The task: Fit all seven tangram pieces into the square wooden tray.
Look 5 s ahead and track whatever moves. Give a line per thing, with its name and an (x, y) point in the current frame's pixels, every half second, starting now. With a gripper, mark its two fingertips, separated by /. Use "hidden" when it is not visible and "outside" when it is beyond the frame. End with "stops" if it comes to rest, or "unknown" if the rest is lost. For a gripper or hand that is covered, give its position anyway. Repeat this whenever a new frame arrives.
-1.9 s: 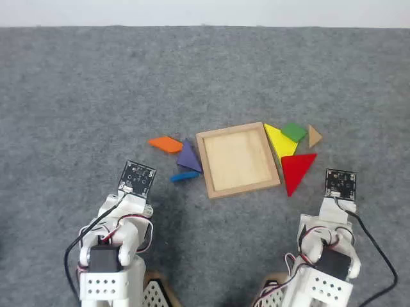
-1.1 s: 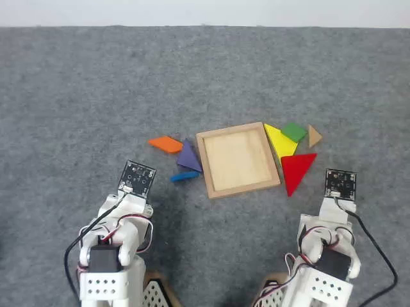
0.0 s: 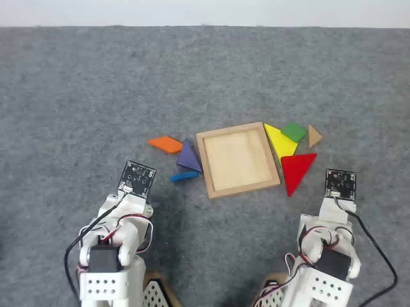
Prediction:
red large triangle: (297, 171) (297, 171) (297, 171) (297, 171) (297, 171) (297, 171) (297, 171) (297, 171) (299, 171) (320, 163) (329, 157)
right gripper: (330, 210)/(335, 210) (318, 209)/(324, 209) (313, 203)/(318, 203) (310, 189)/(315, 188) (311, 151)/(317, 151) (299, 162)/(305, 164) (296, 162)/(302, 164) (293, 161)/(300, 165) (298, 160)/(304, 164) (318, 157)/(324, 162) (332, 143)/(343, 150)

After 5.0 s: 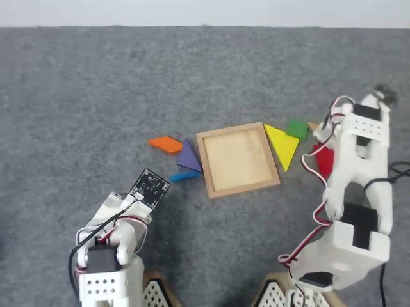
red large triangle: (329, 157) (329, 156) (329, 156) (330, 156) (330, 156) (314, 158) (274, 149) (249, 141) (238, 140) stops
right gripper: (332, 143)/(343, 150) (313, 144)/(335, 156) (309, 141)/(340, 162) (310, 142)/(341, 163) (310, 142)/(340, 163) (294, 152)/(327, 163) (259, 144)/(291, 144) (231, 147)/(262, 132) (237, 155)/(241, 129) (241, 157)/(237, 129) (250, 147)/(246, 124)

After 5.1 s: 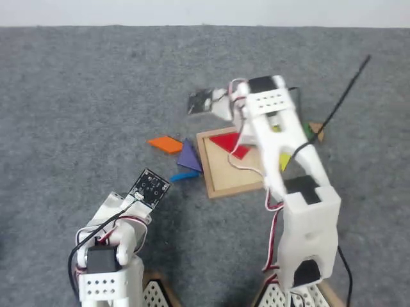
red large triangle: (238, 142) (232, 142) (229, 140) (229, 140) (229, 140) (228, 140) (227, 141) (227, 141) stops
yellow large triangle: (281, 145) (281, 145) (282, 145) (282, 145) (282, 145) (281, 144) (281, 144) (281, 145) (282, 145) (279, 141) (270, 129)
purple medium triangle: (188, 157) (188, 157) (188, 157) (188, 157) (188, 157) (187, 157) (186, 156) (186, 155) (185, 155) (184, 156) (180, 159)
right gripper: (252, 145)/(248, 123) (249, 146)/(244, 127) (243, 138)/(243, 122) (284, 124)/(298, 112) (274, 141)/(295, 131) (271, 145)/(291, 133) (272, 151)/(292, 138) (272, 155)/(293, 141) (271, 155)/(294, 141) (270, 151)/(291, 138) (278, 143)/(296, 133)

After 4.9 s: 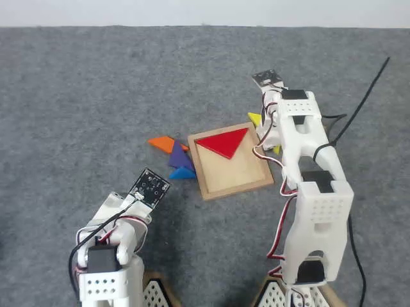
yellow large triangle: (270, 129) (270, 130) (273, 131) (292, 152) (300, 165) (300, 165) (300, 165) (300, 165) (300, 163) (300, 159) (286, 150)
right gripper: (272, 145)/(291, 132) (299, 136)/(315, 133) (268, 127)/(281, 125) (273, 143)/(298, 139) (296, 155)/(326, 154) (295, 158)/(319, 170) (294, 152)/(319, 169) (294, 146)/(319, 167) (294, 145)/(315, 165) (295, 149)/(308, 162) (282, 148)/(290, 152)

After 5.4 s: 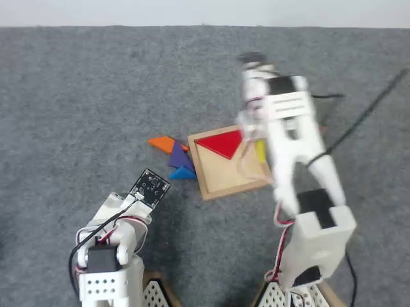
yellow large triangle: (259, 138) (206, 161) (208, 164) (217, 162) (223, 159) (214, 163) stops
right gripper: (254, 139)/(263, 136) (201, 162)/(210, 159) (202, 164)/(212, 163) (209, 167)/(223, 163) (214, 165)/(232, 160) (208, 171)/(228, 163) (202, 169)/(223, 161) (240, 155)/(258, 149) (261, 144)/(278, 140) (275, 134)/(292, 131) (288, 124)/(306, 123)

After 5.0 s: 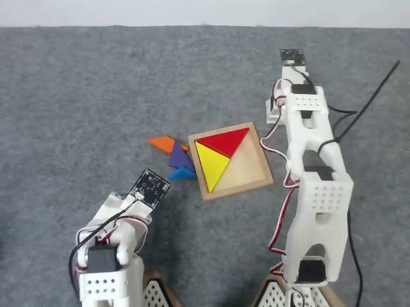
orange parallelogram: (167, 145) (167, 145) (167, 145) (167, 145) (167, 145) (167, 145) (167, 145) (166, 149) (154, 152) (140, 156) (140, 156)
purple medium triangle: (180, 159) (180, 159) (180, 159) (180, 159) (180, 159) (180, 159) (181, 160) (186, 168) (188, 171) stops
blue small triangle: (183, 174) (183, 174) (183, 174) (183, 174) (183, 174) (183, 174) (182, 175) (179, 180) stops
left gripper: (127, 201)/(132, 204) (127, 201)/(132, 204) (127, 201)/(132, 204) (127, 186)/(132, 189) (126, 169)/(131, 171) (127, 143)/(134, 146) (144, 131)/(157, 133) (146, 140)/(164, 142) (135, 144)/(157, 145) (123, 147)/(146, 148) (131, 159)/(157, 165)
right gripper: (288, 124)/(306, 123) (288, 122)/(308, 125) (282, 133)/(308, 135) (288, 139)/(311, 139) (298, 152)/(316, 150) (315, 181)/(329, 182) (316, 186)/(329, 187) (317, 189)/(329, 189) stops

